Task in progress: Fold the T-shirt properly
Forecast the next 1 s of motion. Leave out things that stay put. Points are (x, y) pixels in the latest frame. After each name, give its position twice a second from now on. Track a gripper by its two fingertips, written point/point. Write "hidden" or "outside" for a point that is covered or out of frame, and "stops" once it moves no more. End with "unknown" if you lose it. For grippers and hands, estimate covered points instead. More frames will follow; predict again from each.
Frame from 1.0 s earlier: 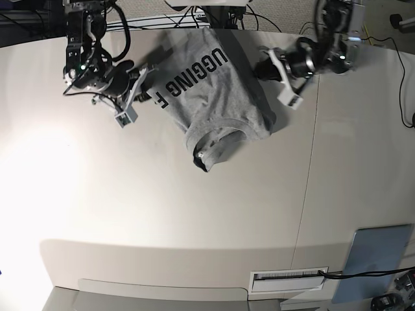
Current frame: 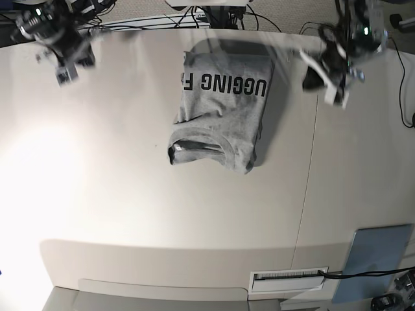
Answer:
robot's left gripper: (305, 92)/(305, 92) outside outside
robot's right gripper: (97, 59)/(97, 60) outside outside

